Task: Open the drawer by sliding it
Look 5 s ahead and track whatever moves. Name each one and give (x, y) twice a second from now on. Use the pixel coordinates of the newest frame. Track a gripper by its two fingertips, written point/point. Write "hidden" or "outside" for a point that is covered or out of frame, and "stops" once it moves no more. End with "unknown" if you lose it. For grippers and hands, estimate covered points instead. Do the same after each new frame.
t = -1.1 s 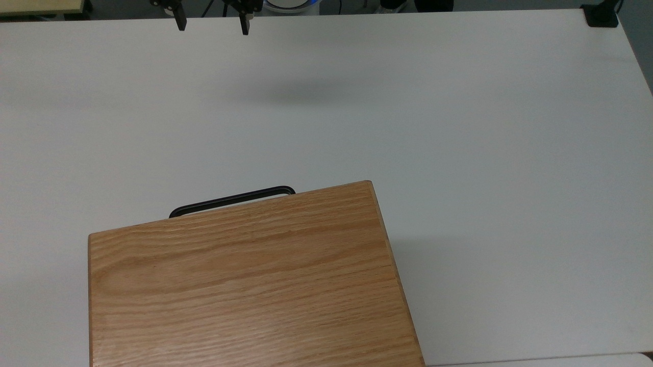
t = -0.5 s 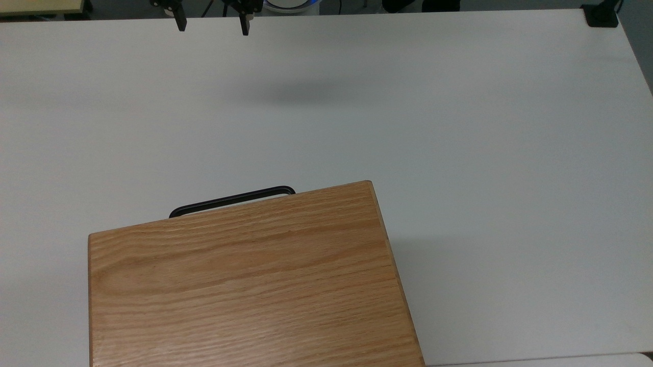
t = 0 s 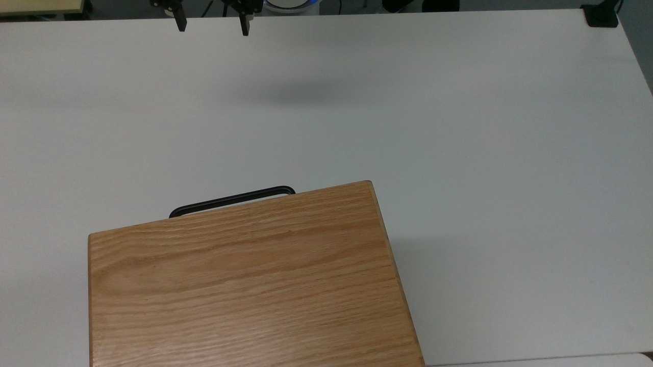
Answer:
wooden drawer with black handle: (253, 294) (253, 294) (253, 294) (253, 294) (253, 294) (253, 294) (253, 294) (253, 294) (252, 287) (248, 264) (241, 234)
gripper: (188, 26)/(245, 30) (183, 51)/(233, 69) (196, 128)/(207, 151) (203, 169)/(208, 187) (202, 181)/(206, 199) (202, 183)/(205, 201) (212, 205)/(215, 217) (205, 205)/(206, 212) (206, 205)/(207, 210) (201, 175)/(203, 181) (197, 144)/(199, 150)

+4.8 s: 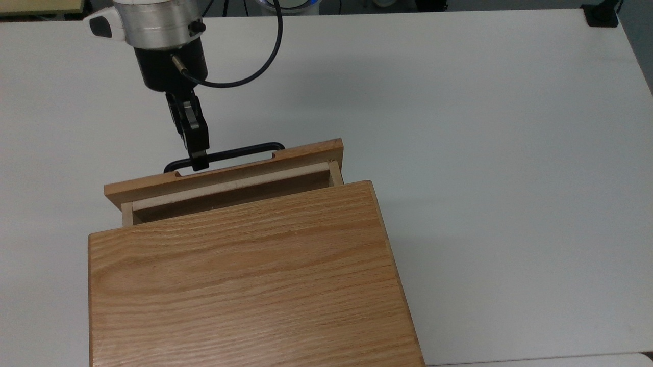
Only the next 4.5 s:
wooden drawer with black handle: (244, 246) (239, 221) (235, 201) (231, 178) (225, 155) stops
gripper: (199, 160)/(201, 166) (194, 132)/(197, 138) (192, 120)/(195, 126) (189, 100)/(193, 106) (180, 75)/(184, 81) (158, 43)/(174, 63) (147, 19)/(178, 45) (165, 12)/(210, 31) (173, 25)/(232, 34) (169, 26)/(228, 33)

